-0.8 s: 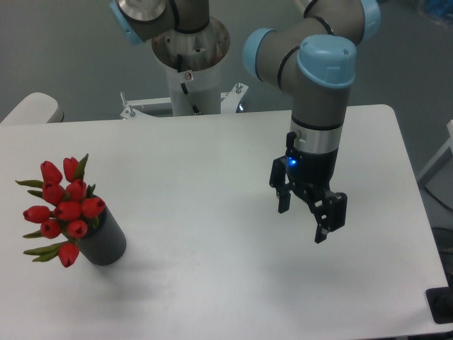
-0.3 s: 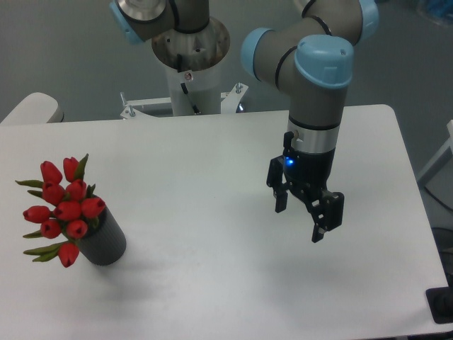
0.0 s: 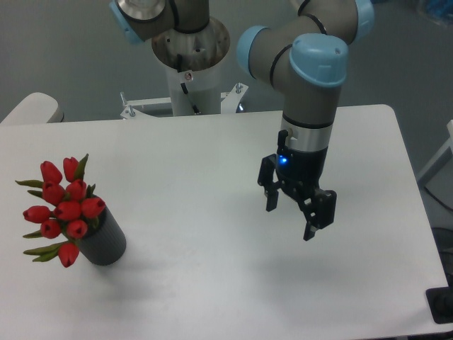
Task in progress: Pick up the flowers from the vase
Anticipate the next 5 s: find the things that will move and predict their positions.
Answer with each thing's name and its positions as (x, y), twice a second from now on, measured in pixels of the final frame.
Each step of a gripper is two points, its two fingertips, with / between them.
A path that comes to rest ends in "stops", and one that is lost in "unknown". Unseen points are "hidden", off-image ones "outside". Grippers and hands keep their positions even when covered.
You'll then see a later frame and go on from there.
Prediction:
red tulip bouquet: (64, 210) (64, 210) (64, 210) (64, 210) (64, 210) (64, 210) (64, 210) (62, 210) (56, 203) (54, 202) (50, 205)
gripper: (309, 237)/(274, 210) (261, 243)/(221, 218) (203, 230)/(165, 203) (169, 221)/(135, 187) (120, 222)/(95, 185) (104, 224)/(83, 186) (96, 224)/(76, 186) (83, 229)/(65, 190) (76, 224)/(64, 198) (75, 221)/(67, 203) (76, 222)/(67, 205)

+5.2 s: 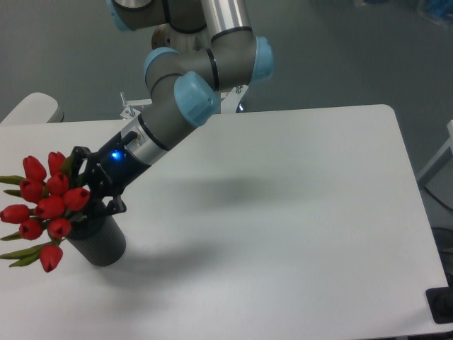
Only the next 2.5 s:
red tulip bouquet: (47, 206) (45, 199) (44, 190) (76, 186) (153, 213) (205, 235)
gripper: (70, 223)/(59, 205) (60, 213)/(47, 195) (58, 207)/(46, 191) (71, 199)/(57, 181) (164, 243)/(148, 227) (218, 261)/(203, 247)

